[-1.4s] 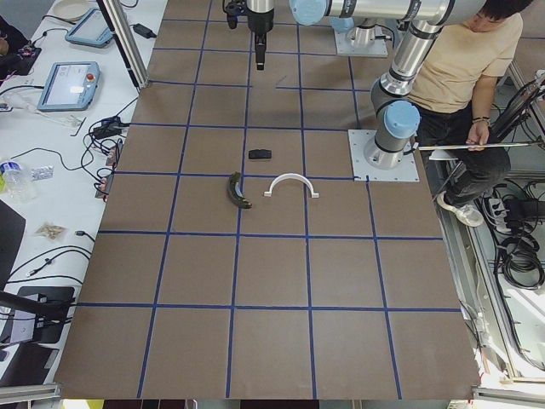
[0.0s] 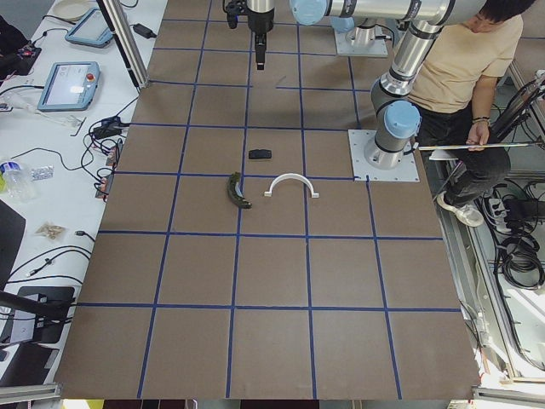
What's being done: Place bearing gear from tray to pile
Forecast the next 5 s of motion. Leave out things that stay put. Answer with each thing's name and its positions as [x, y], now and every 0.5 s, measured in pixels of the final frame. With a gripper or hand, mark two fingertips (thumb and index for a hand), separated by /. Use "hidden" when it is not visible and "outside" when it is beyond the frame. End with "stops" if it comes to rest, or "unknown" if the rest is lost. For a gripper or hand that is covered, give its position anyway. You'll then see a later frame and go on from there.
small black bearing gear: hidden hidden hidden hidden hidden [258, 75] [260, 84] [263, 98] stops
robot's left gripper: [260, 70]/[261, 53] [260, 70]/[261, 53] [260, 71]/[260, 53] [260, 71]/[260, 53] [260, 72]/[261, 54] [260, 72]/[261, 54] [260, 71]/[262, 54] [260, 73]/[261, 56] [260, 88]/[261, 70] [259, 98]/[259, 82] [262, 102]/[262, 88]
robot's right gripper: outside outside outside [251, 6]/[249, 4] [252, 40]/[251, 37] [257, 73]/[257, 70] [262, 94]/[261, 90] [261, 94]/[259, 85] [254, 65]/[250, 55] [251, 32]/[245, 24] [252, 8]/[245, 1]

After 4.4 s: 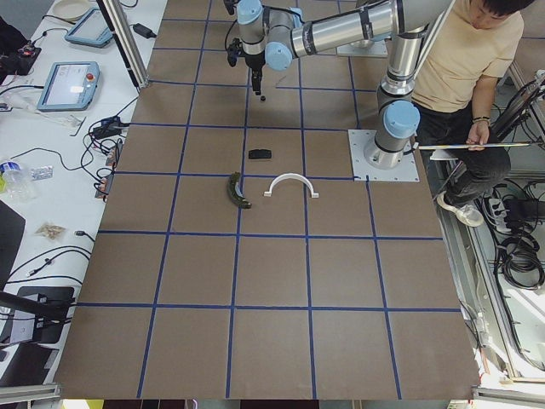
small black bearing gear: [263, 98] [263, 98] [263, 99] [262, 101] [257, 102] [251, 103] [253, 121] [257, 144] [261, 165] [264, 165] [267, 164]
long reacher tool with green handle: [477, 147] [477, 147] [477, 147] [477, 147] [477, 147] [477, 147] [477, 145] [478, 144] [479, 142] [481, 134] [483, 128]
hand on the left: outside outside outside outside outside outside outside outside [428, 124]/[422, 132] [444, 117]/[438, 125] [457, 111]/[451, 119]
hand on the right: [469, 142]/[472, 150] [469, 142]/[472, 150] [469, 142]/[472, 150] [469, 142]/[472, 150] [470, 142]/[472, 150] [470, 142]/[472, 150] [470, 140]/[472, 149] [471, 139]/[473, 147] [471, 138]/[474, 145] [475, 132]/[477, 141] [478, 127]/[478, 138]
robot's left gripper: [258, 97]/[259, 80] [261, 101]/[261, 86] [262, 105]/[262, 91] [262, 106]/[262, 95] [260, 102]/[260, 97] [251, 103]/[252, 98] [248, 126]/[249, 120] [258, 159]/[260, 153] [264, 167]/[265, 161] [263, 171]/[266, 156] [257, 161]/[261, 142]
robot's right gripper: [252, 40]/[246, 31] [251, 13]/[244, 6] outside outside outside outside outside outside outside outside outside

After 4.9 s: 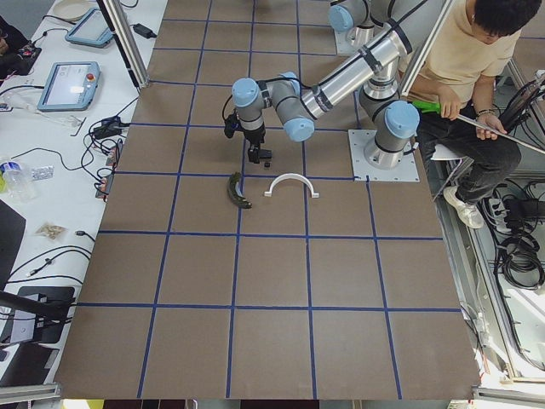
small black bearing gear: hidden hidden hidden hidden hidden hidden hidden [264, 70] [264, 76] [265, 87] [266, 95]
long reacher tool with green handle: [484, 127] [477, 132] [471, 137] [466, 140] [464, 138] [462, 135] [460, 133] stops
hand on the left: [458, 112]/[452, 119] [449, 111]/[443, 117] [440, 110]/[435, 116] [434, 110]/[429, 115] [438, 114]/[433, 119] [441, 117]/[436, 123] [444, 120]/[439, 125] [443, 117]/[439, 122] stops
hand on the right: [479, 127]/[479, 138] [472, 128]/[472, 139] [465, 129]/[464, 139] [460, 130]/[458, 140] [459, 130]/[457, 139] [459, 129]/[456, 138] stops
robot's left gripper: [258, 164]/[262, 146] [251, 119]/[253, 99] [253, 67]/[255, 49] [255, 62]/[256, 44] [254, 61]/[255, 44] [254, 61]/[255, 44] [254, 61]/[255, 44] [254, 61]/[255, 43] [254, 61]/[255, 44] stops
robot's right gripper: outside outside outside outside outside [256, 17]/[255, 15] [260, 42]/[260, 39] [263, 67]/[263, 64] [266, 86]/[266, 83] [268, 92]/[267, 88] [258, 81]/[257, 71]

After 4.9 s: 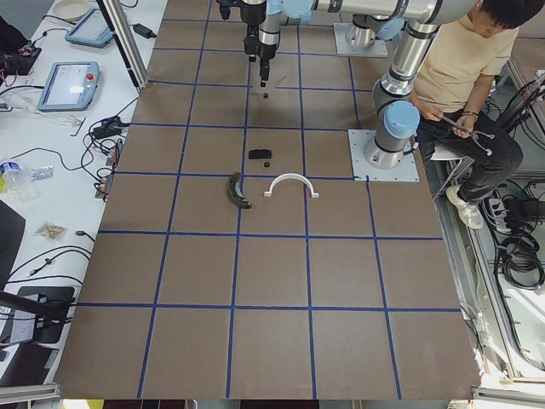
small black bearing gear: [266, 95] hidden hidden hidden hidden [265, 104] [261, 122] [258, 140] [256, 155] [256, 163] [256, 164]
robot's left gripper: [252, 63]/[253, 46] [248, 77]/[248, 60] [252, 92]/[251, 77] [265, 106]/[265, 92] [265, 105]/[265, 92] [264, 102]/[265, 97] [260, 105]/[260, 100] [258, 134]/[258, 129] [259, 159]/[259, 153] [259, 164]/[259, 158] [257, 167]/[258, 161]
robot's right gripper: [260, 85]/[259, 75] [252, 53]/[252, 43] [256, 26]/[256, 16] [268, 9]/[267, 0] outside stops

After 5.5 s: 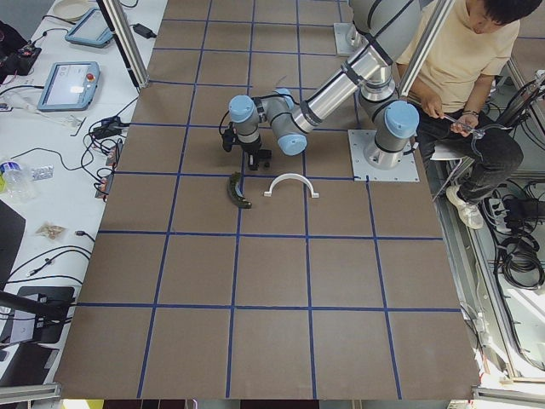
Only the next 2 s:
robot's left gripper: [257, 168]/[257, 161] [252, 171]/[254, 154] [247, 153]/[250, 134] [250, 106]/[252, 88] [257, 74]/[260, 57]

